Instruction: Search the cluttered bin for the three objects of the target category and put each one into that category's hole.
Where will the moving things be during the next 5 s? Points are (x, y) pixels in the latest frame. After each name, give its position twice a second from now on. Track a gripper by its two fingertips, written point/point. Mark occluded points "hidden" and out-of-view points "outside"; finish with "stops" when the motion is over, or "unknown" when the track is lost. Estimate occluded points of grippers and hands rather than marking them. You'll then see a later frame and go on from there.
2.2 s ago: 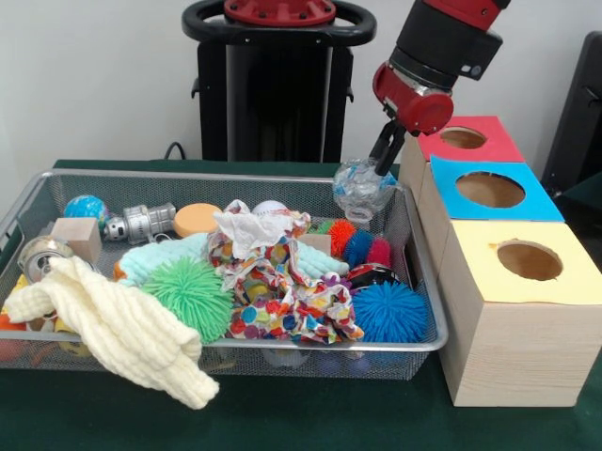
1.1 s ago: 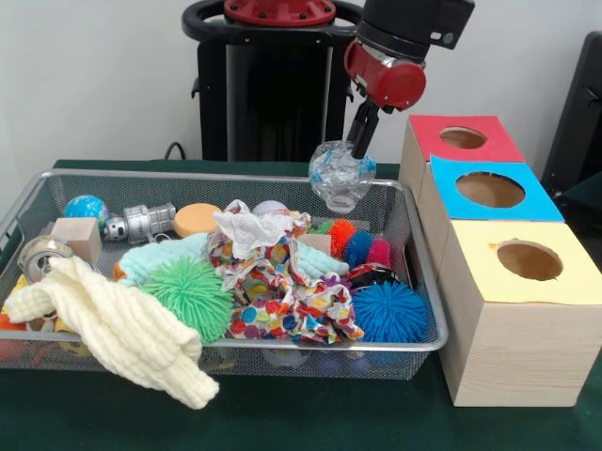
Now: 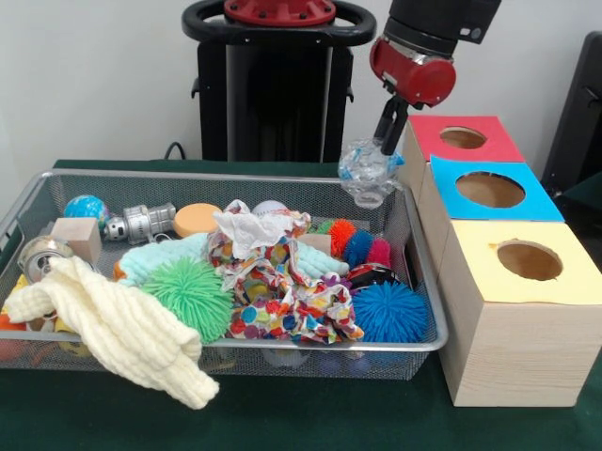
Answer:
crushed clear plastic bottle: (370, 172) (399, 164) (400, 161) (402, 157) (401, 156) (381, 157) (363, 154) (353, 146) (351, 139) (367, 136) (397, 132)
gripper: (376, 144)/(374, 143) (405, 139)/(403, 137) (412, 136)/(410, 135) (419, 138)/(417, 136) (421, 138)/(419, 136) (400, 141)/(398, 139) (378, 136)/(376, 134) (373, 126)/(371, 124) (367, 120)/(365, 118) (380, 115)/(378, 113) (414, 112)/(412, 110)

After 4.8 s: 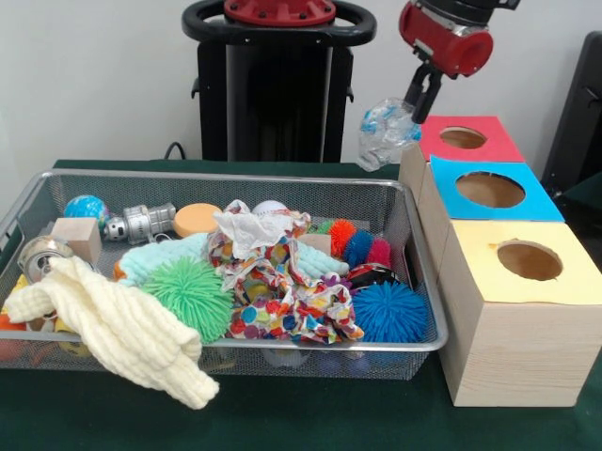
crushed clear plastic bottle: (388, 133) (418, 130) (445, 125) (472, 121) (498, 128) (510, 137) (516, 142) (519, 142) (513, 141) (512, 143) (510, 152)
gripper: (411, 112)/(409, 110) (440, 109)/(438, 107) (466, 102)/(463, 100) (501, 100)/(498, 98) (521, 107)/(518, 106) (527, 114)/(524, 112) (535, 120)/(532, 117) (536, 121)/(534, 119) (532, 120)/(529, 118) (531, 120)/(529, 118) (529, 129)/(526, 127)

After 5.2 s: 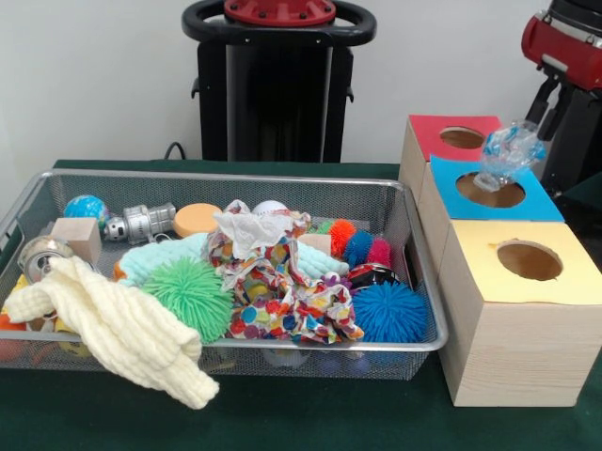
crushed clear plastic bottle: (510, 155) (508, 163) (507, 165) (505, 167) (504, 170) (499, 172) (485, 175) (473, 176) stops
gripper: (528, 133)/(525, 131) (526, 136)/(523, 134) (523, 137)/(520, 135) (520, 139)/(518, 138) (520, 140)/(518, 139) (509, 141)/(507, 140) (478, 142)/(476, 141) (455, 143)/(453, 142) (452, 141)/(451, 141) (453, 139)/(453, 139) (457, 139)/(457, 139)

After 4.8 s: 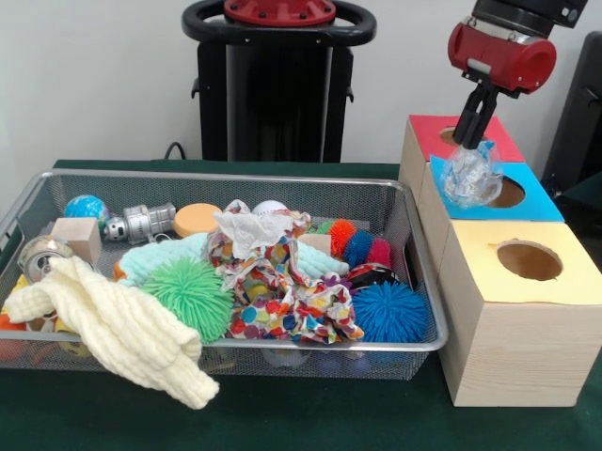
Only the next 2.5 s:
gripper: (456, 139)/(456, 139) (459, 139)/(459, 139) (477, 141)/(477, 141) (477, 146)/(477, 146) (455, 147)/(455, 147) (335, 139)/(335, 139)

